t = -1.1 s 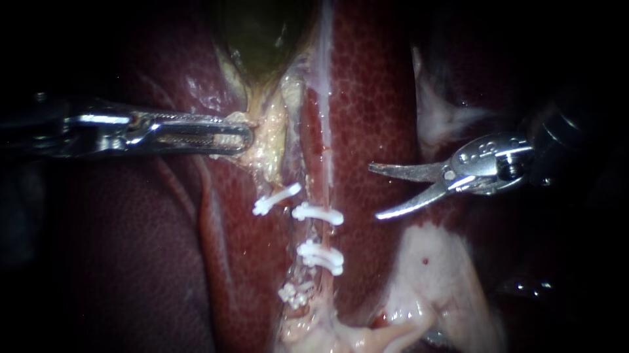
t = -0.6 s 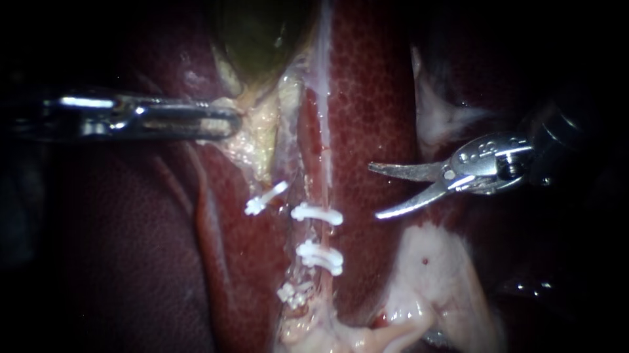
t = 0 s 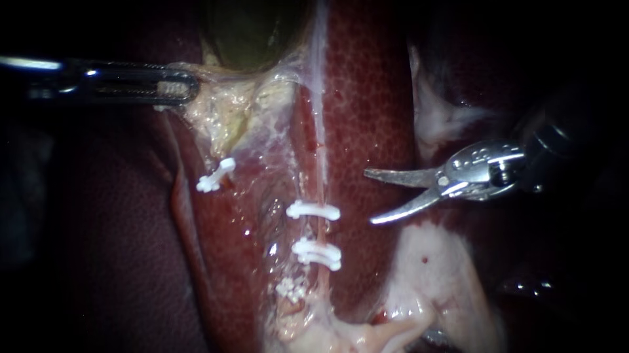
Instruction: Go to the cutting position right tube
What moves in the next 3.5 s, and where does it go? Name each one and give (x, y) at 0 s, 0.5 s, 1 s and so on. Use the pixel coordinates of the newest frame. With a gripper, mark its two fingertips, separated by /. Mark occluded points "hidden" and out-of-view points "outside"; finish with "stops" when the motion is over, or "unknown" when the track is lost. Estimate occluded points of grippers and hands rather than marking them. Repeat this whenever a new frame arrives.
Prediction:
thin tube with white clips: (321, 228) (321, 228) (316, 228) (315, 228) (314, 228) (311, 229) (302, 231) (305, 233)
right gripper: (365, 173)/(371, 222) (342, 206)/(336, 250) (316, 227)/(314, 266) (307, 225)/(306, 265) (299, 224)/(298, 264) (289, 223)/(288, 263) (269, 227)/(269, 265) (269, 225)/(269, 262)

